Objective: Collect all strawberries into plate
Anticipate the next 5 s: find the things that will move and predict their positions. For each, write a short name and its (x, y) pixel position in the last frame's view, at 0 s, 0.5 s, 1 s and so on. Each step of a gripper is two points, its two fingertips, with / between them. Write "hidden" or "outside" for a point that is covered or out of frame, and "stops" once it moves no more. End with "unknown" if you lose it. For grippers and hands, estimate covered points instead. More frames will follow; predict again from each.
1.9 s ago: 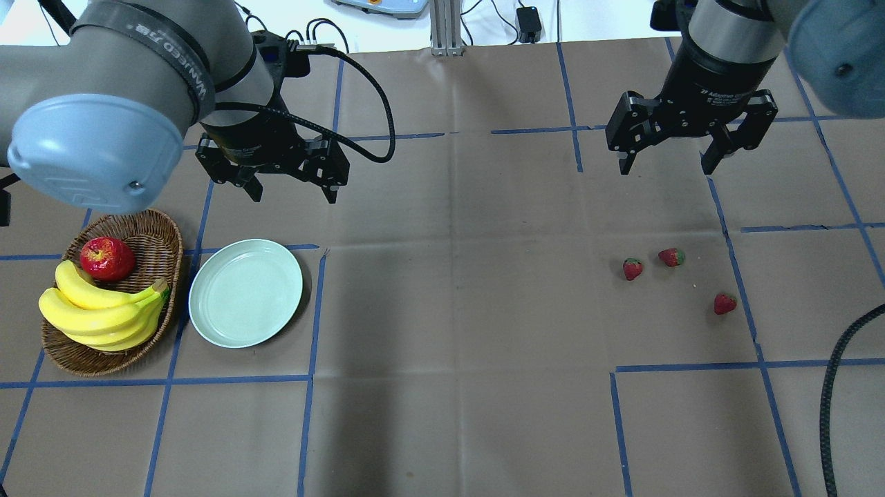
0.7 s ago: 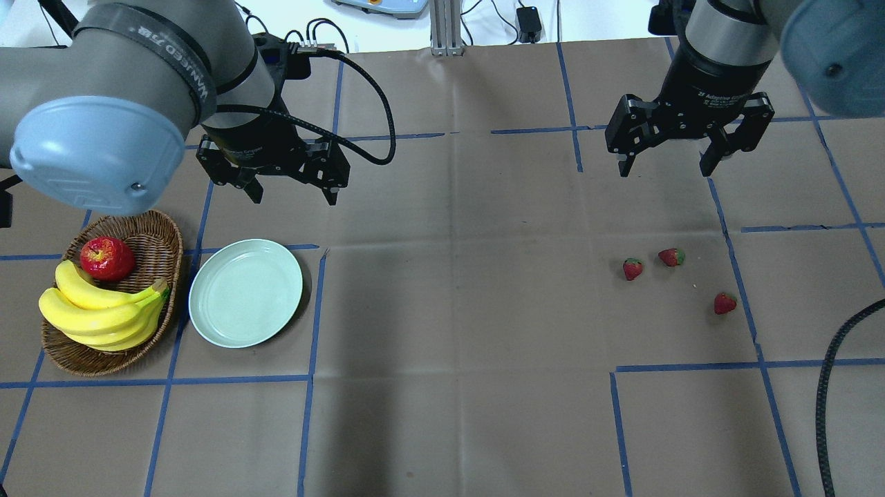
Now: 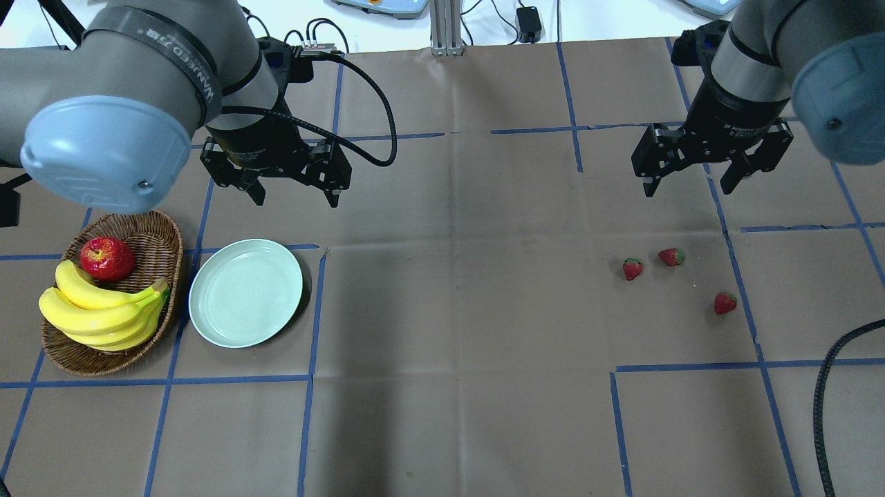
red strawberry: (632, 268) (632, 268) (632, 268) (632, 268) (632, 268) (632, 265) (632, 261) (574, 257) (515, 254) (461, 255) (457, 255)
robot's right gripper: (649, 190)/(720, 189) (638, 225)/(701, 224) (618, 245)/(673, 244) (609, 260)/(660, 260) (607, 271)/(657, 272) (615, 271)/(646, 272) (622, 265)/(640, 265) (629, 236)/(648, 237) (547, 240)/(565, 242) (453, 257)/(470, 259) (441, 264)/(462, 266)

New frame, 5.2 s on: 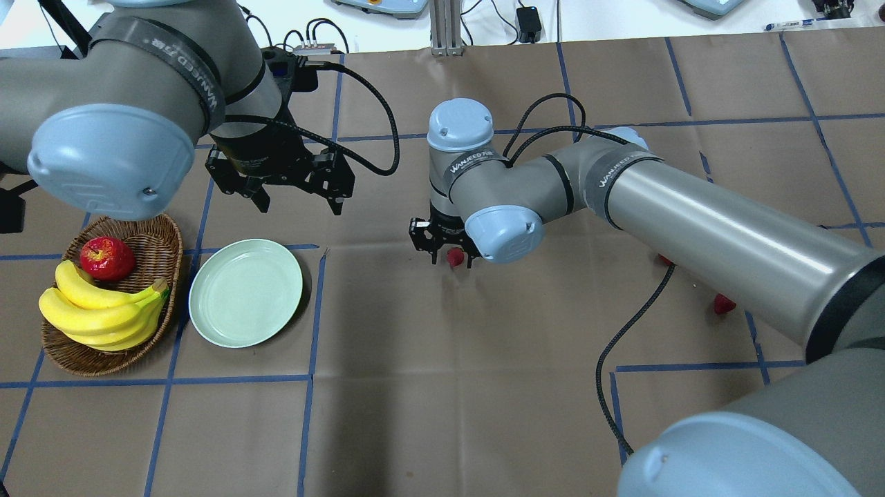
red strawberry: (455, 255) (454, 268) (454, 268) (454, 268) (454, 268) (454, 268) (454, 268) (454, 268) (423, 267) (367, 264) (310, 262)
red strawberry: (672, 257) (672, 257) (672, 257) (672, 257) (672, 257) (672, 257) (674, 254) (676, 250) (663, 246) (636, 240) (609, 235)
robot's left gripper: (272, 204)/(338, 206) (282, 214)/(345, 215) (338, 206)/(395, 203) (404, 223)/(454, 220) (428, 248)/(476, 244) (435, 256)/(481, 253) (426, 271)/(470, 267) (431, 260)/(472, 257) (441, 266)/(467, 263) (443, 256)/(460, 254) (321, 249)/(338, 251)
robot's right gripper: (440, 258)/(468, 262) (474, 218)/(527, 225) (587, 203)/(647, 206) (657, 214)/(716, 217) (653, 236)/(705, 236) (649, 250)/(700, 251) (651, 256)/(694, 257) (661, 257)/(682, 257) (675, 237)/(696, 237) (676, 227)/(698, 228) (620, 231)/(641, 231)

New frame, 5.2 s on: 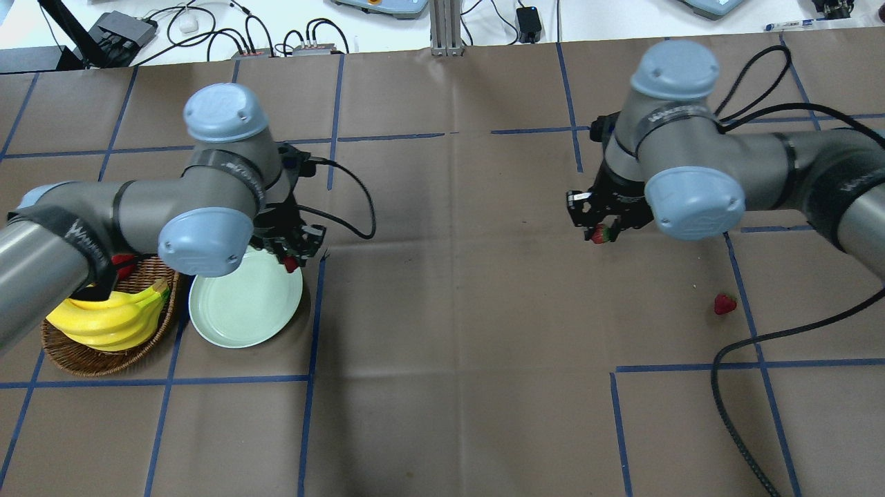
red strawberry: (290, 261) (227, 291) (235, 287) (260, 259) (261, 258) hidden hidden (261, 258) stops
red strawberry: (600, 233) (492, 258) (448, 269) (455, 263) (460, 253) (459, 254) (459, 254) (459, 254) (456, 255) (454, 255) (438, 249)
robot's left gripper: (275, 261)/(292, 263) (216, 289)/(233, 292) (207, 285)/(238, 290) (217, 277)/(265, 280) (266, 267)/(315, 265) (352, 255)/(402, 247) (413, 245)/(461, 236) (426, 248)/(473, 240) (432, 253)/(477, 244) (444, 253)/(470, 248) (443, 242)/(464, 238)
robot's right gripper: (580, 236)/(601, 237) (465, 258)/(485, 261) (441, 269)/(460, 272) (435, 251)/(473, 258) (481, 214)/(538, 221) (614, 214)/(675, 215) (721, 242)/(780, 238) (708, 283)/(762, 280) (697, 299)/(748, 296) (702, 310)/(739, 308) (713, 309)/(730, 309)

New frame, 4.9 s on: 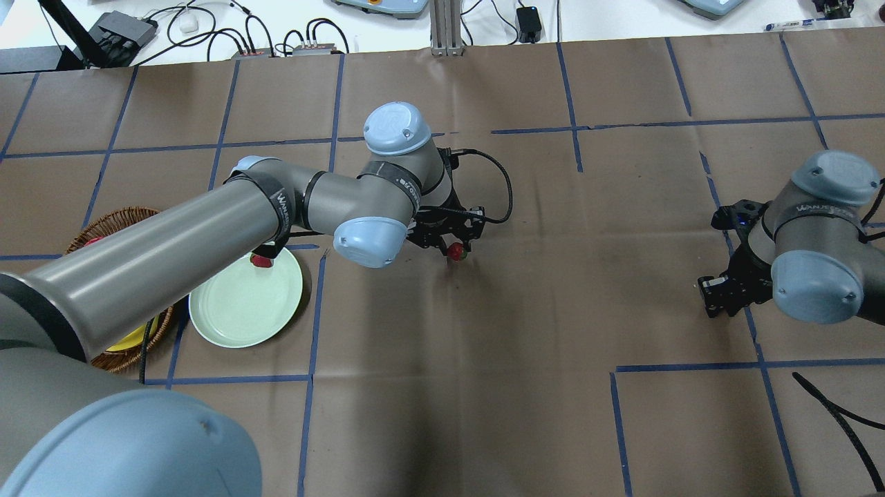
red strawberry: (456, 250) (377, 247) (302, 254) (238, 290) hidden hidden hidden hidden (224, 269) stops
red strawberry: hidden hidden hidden (614, 217) (460, 244) (456, 251) (455, 257) stops
robot's left gripper: (448, 247)/(468, 244) (375, 229)/(397, 230) (270, 255)/(291, 262) (223, 291)/(244, 297) (211, 287)/(255, 299) (239, 280)/(286, 285) (281, 267)/(329, 268) (316, 259)/(364, 256) (382, 243)/(431, 237) (427, 240)/(474, 236) (428, 249)/(475, 245)
robot's right gripper: (712, 312)/(728, 311) (725, 287)/(743, 286) (720, 241)/(739, 241) (581, 229)/(599, 229) (455, 250)/(472, 251) (448, 264)/(463, 265) (440, 252)/(478, 256) (512, 212)/(571, 218) (623, 189)/(694, 191) (638, 178)/(715, 179) (636, 178)/(713, 177)

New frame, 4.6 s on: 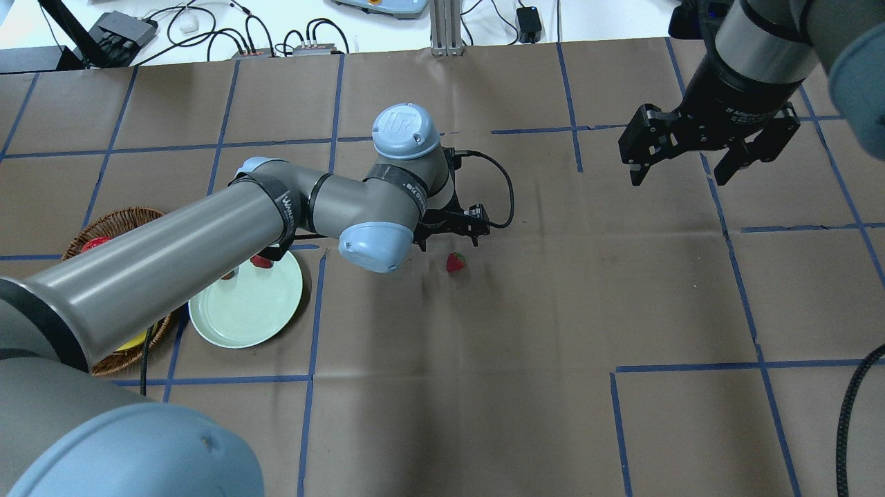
red strawberry: (455, 262) (455, 262) (454, 263) (451, 264) (452, 264) (421, 250) (334, 251) (252, 274) (233, 294) (219, 295) (215, 296)
robot's left gripper: (428, 243)/(475, 238) (429, 250)/(474, 246) (435, 254)/(471, 251) (447, 258)/(463, 257) (447, 259)/(464, 258) (438, 249)/(454, 248) (326, 234)/(343, 237) (242, 273)/(258, 277) (225, 279)/(255, 287) (230, 269)/(279, 276) (259, 233)/(316, 236)
robot's right gripper: (637, 178)/(714, 179) (637, 176)/(714, 175) (635, 161)/(711, 160) (626, 162)/(702, 159) stops

